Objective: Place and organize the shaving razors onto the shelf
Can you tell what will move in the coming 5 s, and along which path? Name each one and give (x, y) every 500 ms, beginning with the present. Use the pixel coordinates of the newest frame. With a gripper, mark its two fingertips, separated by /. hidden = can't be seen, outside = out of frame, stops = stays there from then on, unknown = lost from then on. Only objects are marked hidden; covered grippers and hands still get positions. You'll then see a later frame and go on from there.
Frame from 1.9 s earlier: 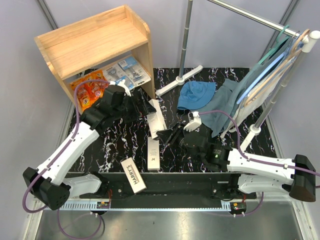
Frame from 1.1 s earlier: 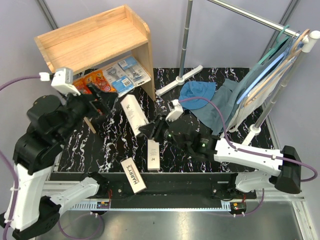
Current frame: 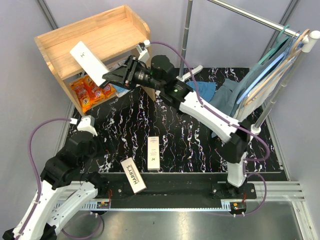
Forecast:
white H razor box with dark end: (90, 64) (75, 50) (79, 51) (81, 55) (82, 56) (82, 56) (82, 56) (82, 55) (81, 52) stops
robot's left gripper: (100, 145)/(118, 141) (105, 151)/(122, 148) (105, 151)/(122, 148) (105, 151)/(122, 147) (105, 151)/(122, 147) (105, 151)/(122, 148) (106, 151)/(122, 148) (106, 151)/(123, 148) (106, 151)/(123, 148) (106, 151)/(123, 148) (111, 152)/(128, 149)
robot's right gripper: (104, 77)/(107, 80) (91, 64)/(93, 68) (91, 66)/(93, 70) (91, 65)/(93, 70) (90, 62)/(94, 71) (98, 64)/(100, 68) (93, 65)/(93, 65) (92, 69)/(92, 69) (90, 70)/(90, 70) (95, 77)/(95, 77) (135, 98)/(140, 101)

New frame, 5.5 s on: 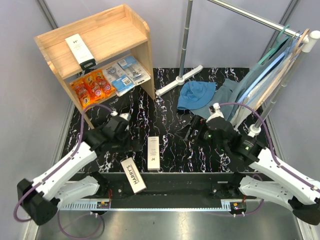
white H razor box: (154, 154) (154, 154) (154, 154) (154, 153) (153, 149) (153, 132) (157, 128) (161, 129) stops
robot's left gripper: (124, 149)/(141, 148) (139, 145)/(156, 147) (147, 145)/(163, 146) (151, 146)/(160, 147) (151, 144)/(160, 145) (149, 123)/(157, 120) (155, 123)/(160, 117) (158, 123)/(162, 116) (159, 125)/(161, 117) (157, 126)/(161, 116) (148, 122)/(158, 111)
robot's right gripper: (177, 133)/(189, 138) (180, 138)/(193, 143) (180, 144)/(193, 149) (181, 147)/(193, 152) (179, 147)/(192, 152) (166, 143)/(180, 146) (159, 144)/(173, 144) (165, 140)/(176, 140) (166, 139)/(172, 139) stops

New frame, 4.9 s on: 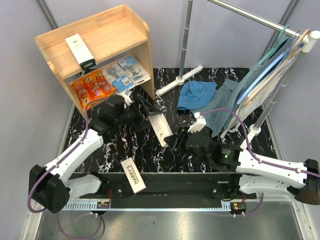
white H razor box: (161, 128) (163, 130) (155, 123) (137, 95) (123, 69) (113, 49) (106, 37) (98, 43) (95, 45) (98, 49) (98, 49)
robot's left gripper: (153, 123)/(161, 112) (127, 129)/(142, 122) (110, 141)/(128, 136) (107, 146)/(125, 141) (108, 147)/(127, 143) (111, 149)/(128, 145) (112, 151)/(129, 146) (113, 151)/(130, 147) stops
robot's right gripper: (166, 139)/(171, 139) (169, 140)/(174, 141) (163, 137)/(168, 137) (141, 111)/(147, 110) (128, 73)/(132, 74) (120, 47)/(123, 49) (117, 50)/(120, 53) (109, 55)/(111, 59) (107, 57)/(110, 60) (105, 54)/(112, 62) (110, 54)/(116, 62)

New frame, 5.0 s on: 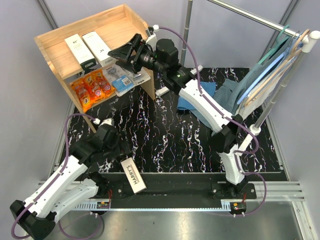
white HARRY'S razor box: (134, 175) (134, 175) (134, 175) (134, 175) (134, 175) (134, 175) (134, 175) (134, 175) (133, 175) (136, 169) (145, 155)
robot's left gripper: (113, 153)/(130, 149) (113, 153)/(130, 149) (113, 153)/(130, 149) (113, 154)/(130, 149) (114, 154)/(131, 149) (115, 160)/(132, 155) (118, 163)/(135, 157) (121, 169)/(138, 165) (123, 173)/(137, 169) (126, 172)/(135, 169) (136, 154)/(146, 151)
robot's right gripper: (109, 54)/(116, 62) (113, 59)/(113, 59) (107, 56)/(107, 56) (105, 51)/(105, 51) (127, 68)/(128, 69) (166, 112)/(171, 114) (174, 124)/(184, 128) (174, 128)/(184, 133) (174, 131)/(184, 136) (173, 135)/(184, 140) (170, 134)/(181, 140)

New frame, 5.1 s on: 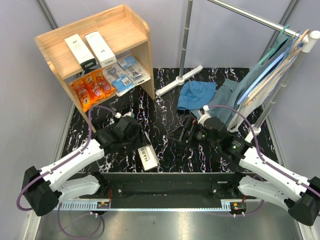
white HARRY'S razor box: (146, 152) (151, 134) (156, 129) (157, 129) (157, 130) (158, 129) (159, 131) (158, 131) (155, 131) (141, 117) (130, 84)
robot's left gripper: (140, 147)/(149, 144) (146, 128)/(153, 122) (152, 128)/(157, 121) (151, 128)/(156, 122) (150, 128)/(155, 122) (152, 127)/(156, 120) (151, 130)/(157, 121) (143, 132)/(154, 122) (118, 129)/(132, 121) (103, 140)/(120, 131) (105, 146)/(121, 138)
robot's right gripper: (168, 136)/(179, 141) (155, 146)/(167, 149) (157, 142)/(167, 144) (163, 139)/(170, 141) (164, 141)/(172, 143) (162, 141)/(167, 143) (165, 143)/(168, 144) (165, 143)/(168, 144) (162, 144)/(165, 145) (151, 131)/(155, 132) (142, 101)/(144, 102)

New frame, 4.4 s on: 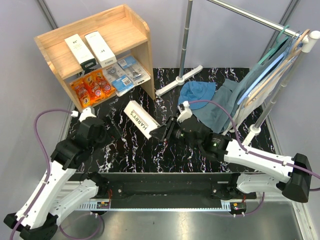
white HARRY'S razor box: (142, 120) (132, 88) (120, 56) (118, 25) (117, 30) (115, 35) (116, 39) (117, 41) (117, 41) (116, 39) (114, 37)
robot's left gripper: (104, 139)/(120, 130) (104, 146)/(121, 137) (108, 147)/(124, 139) (108, 148)/(125, 140) (108, 149)/(124, 141) (108, 150)/(125, 142) (109, 150)/(125, 142) stops
robot's right gripper: (151, 133)/(155, 133) (144, 104)/(147, 105) (132, 75)/(135, 76) (131, 46)/(133, 48) (126, 46)/(128, 49) (125, 47)/(127, 51) (124, 48)/(128, 58) (125, 47)/(130, 57) (130, 56)/(130, 56) (123, 51)/(123, 51) (124, 58)/(124, 58)

